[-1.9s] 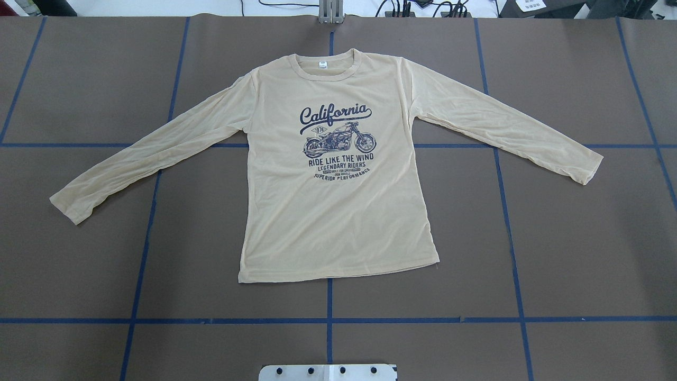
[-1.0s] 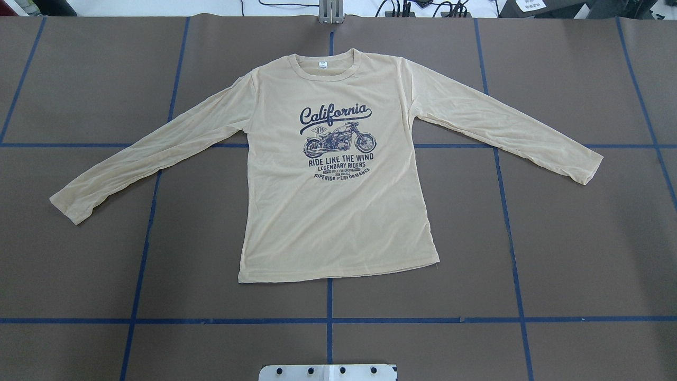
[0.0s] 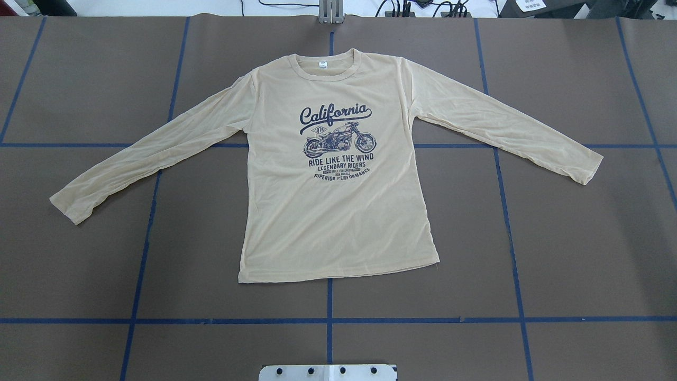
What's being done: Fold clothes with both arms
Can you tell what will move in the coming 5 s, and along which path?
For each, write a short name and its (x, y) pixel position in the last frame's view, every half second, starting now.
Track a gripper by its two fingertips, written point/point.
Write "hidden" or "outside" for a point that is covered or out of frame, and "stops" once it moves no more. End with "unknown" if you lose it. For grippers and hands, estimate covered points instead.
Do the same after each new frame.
robot's right gripper: outside outside (651, 132)/outside (594, 139)/(625, 133) (584, 145)/(610, 140) (583, 152)/(604, 148) (583, 156)/(603, 152) (586, 158)/(603, 154) (591, 157)/(597, 155) (579, 142)/(580, 142) (542, 104)/(542, 104)

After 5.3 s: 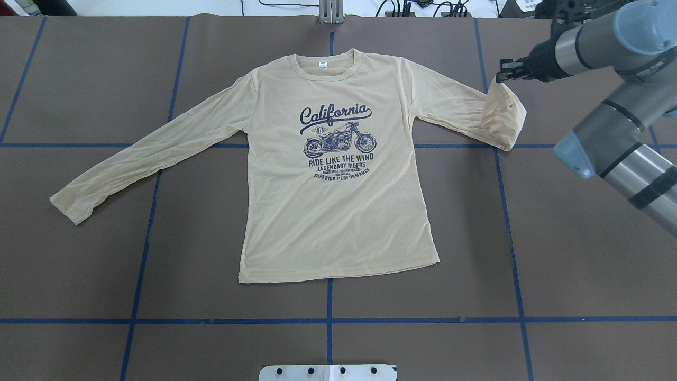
cream long-sleeve shirt: (324, 161) (317, 162) (311, 164) (307, 166) stops
robot's left gripper: outside outside outside outside outside outside outside outside outside outside/(25, 174) (33, 169)/(60, 178)
robot's right gripper: (493, 78)/(493, 78) (391, 65)/(391, 65) (297, 54)/(297, 54) (232, 60)/(233, 60) (221, 73)/(224, 73) (215, 64)/(253, 67) (247, 53)/(291, 56) (337, 68)/(381, 67) (475, 92)/(518, 83) (598, 111)/(640, 97) (631, 114)/(672, 99)

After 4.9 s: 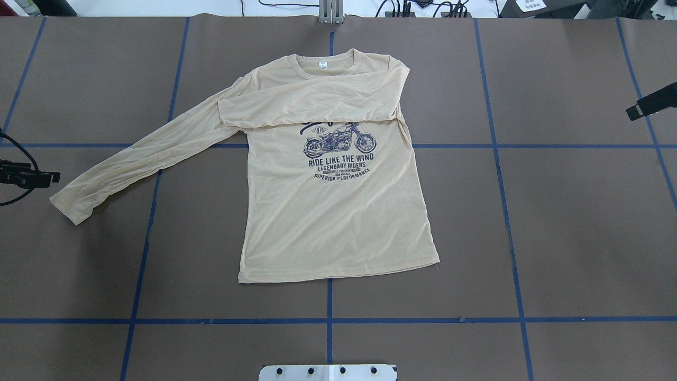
cream long-sleeve shirt: (306, 166) (306, 166) (306, 166) (306, 166) (306, 166) (308, 166) (315, 164) (322, 164) (328, 164) stops
robot's left gripper: (28, 168)/(57, 177) (47, 177)/(69, 184) (54, 186)/(71, 192) (58, 190)/(66, 194) (65, 193)/(65, 193) (88, 176)/(88, 176) (155, 113)/(155, 113) (224, 63)/(225, 63) (311, 40)/(312, 39) (367, 58)/(368, 57) (386, 60)/(387, 60)

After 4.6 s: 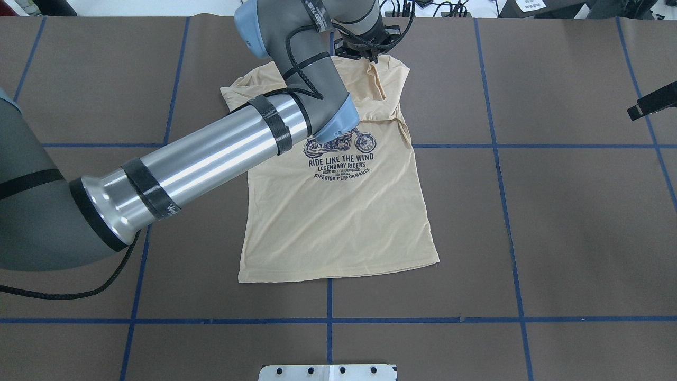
robot's left gripper: (373, 59)/(374, 59) (391, 61)/(391, 61) (383, 71)/(409, 61) (379, 84)/(420, 73) (314, 129)/(355, 123) (257, 211)/(297, 212) (232, 254)/(271, 256) (235, 275)/(272, 274) (240, 278)/(269, 277) (244, 276)/(266, 276) (243, 273)/(262, 272)
robot's right gripper: (632, 114)/(674, 100) (632, 115)/(673, 101) (631, 115)/(673, 101) (619, 112)/(662, 102) (549, 133)/(592, 131) (473, 194)/(517, 196) (445, 231)/(489, 232) stops

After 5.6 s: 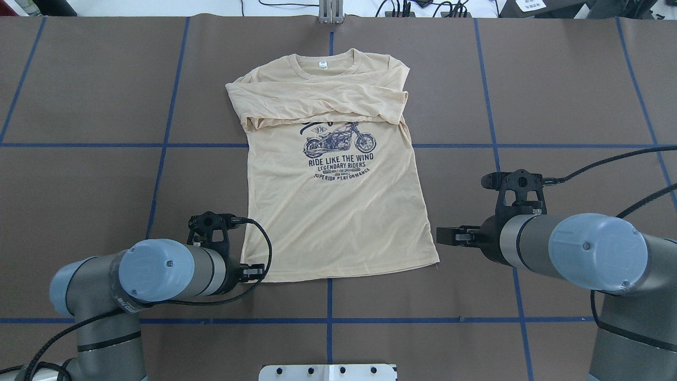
robot's left gripper: (240, 274)/(258, 273) (241, 277)/(257, 277) (248, 275)/(250, 275) (251, 270)/(252, 270) (251, 268)/(252, 268) (253, 267)/(254, 267) stops
robot's right gripper: (443, 233)/(486, 234) (442, 233)/(486, 234) (442, 233)/(486, 234) (442, 233)/(485, 233) (434, 237)/(477, 237) (427, 241)/(461, 240) (426, 244)/(447, 244) (422, 244)/(440, 243) (421, 246)/(439, 245) (421, 251)/(439, 249) (422, 255)/(437, 254)

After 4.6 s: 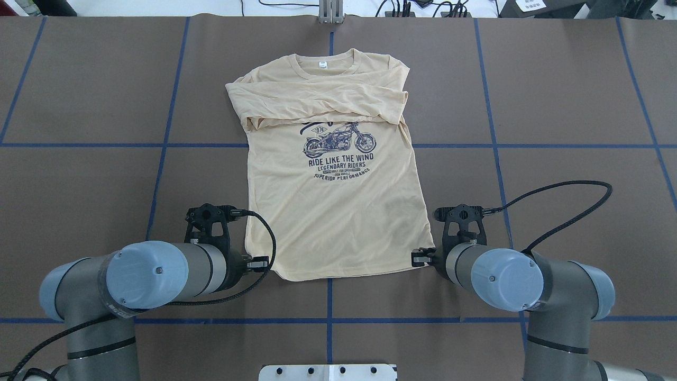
cream long-sleeve shirt: (331, 168) (331, 168) (332, 170) (339, 204) (343, 242) (337, 254) (336, 235) (337, 225) (335, 219) (335, 216) (335, 213)
robot's left gripper: (255, 263)/(256, 263) (255, 263)/(256, 263) (256, 262)/(257, 261) (245, 281)/(246, 281) outside (222, 374)/(224, 374) (244, 290)/(245, 290) (243, 232)/(244, 231) (251, 186)/(252, 186) (254, 165)/(255, 165) (248, 166)/(249, 166)
robot's right gripper: (421, 252)/(439, 251) (426, 255)/(432, 255) (430, 253)/(432, 253) (448, 283)/(451, 283) (464, 367)/(466, 366) (466, 329)/(469, 329) (447, 247)/(449, 247) (436, 187)/(438, 188) (417, 156)/(419, 156) (417, 148)/(419, 148) (424, 147)/(426, 147)

